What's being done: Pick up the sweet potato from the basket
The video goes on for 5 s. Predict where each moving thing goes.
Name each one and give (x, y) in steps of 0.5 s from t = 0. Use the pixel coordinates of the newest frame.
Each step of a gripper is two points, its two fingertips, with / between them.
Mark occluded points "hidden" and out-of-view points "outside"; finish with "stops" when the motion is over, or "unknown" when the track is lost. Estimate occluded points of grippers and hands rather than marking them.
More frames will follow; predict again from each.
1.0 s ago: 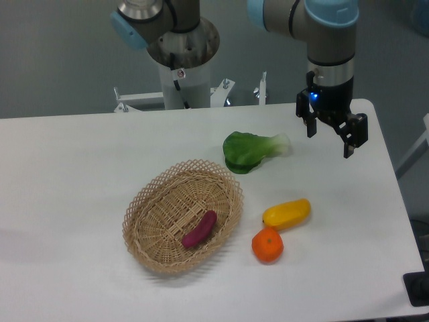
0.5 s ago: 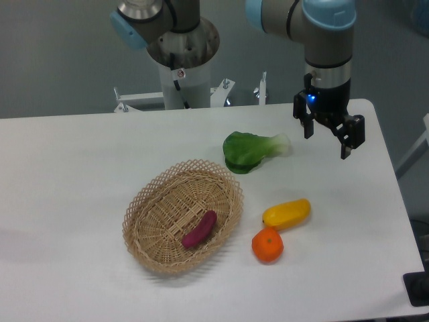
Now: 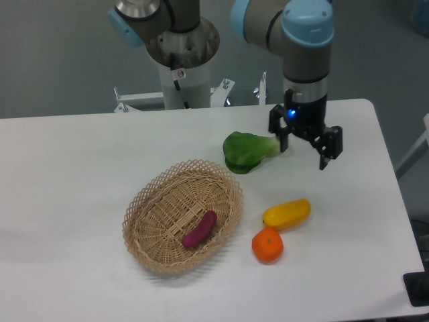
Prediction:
purple sweet potato: (200, 229) (200, 229) (200, 229) (200, 229) (200, 230) (200, 231) (197, 231) (201, 236) (239, 223) (306, 178) (326, 164)
gripper: (321, 167)/(286, 150) (273, 185)/(236, 172) (232, 206)/(200, 188) (219, 219)/(190, 199) (215, 228)/(188, 208) (215, 231)/(188, 211) (212, 227)/(200, 219) (212, 230)/(205, 225) (253, 220)/(245, 215) (324, 175)/(315, 169) (344, 161)/(335, 156)

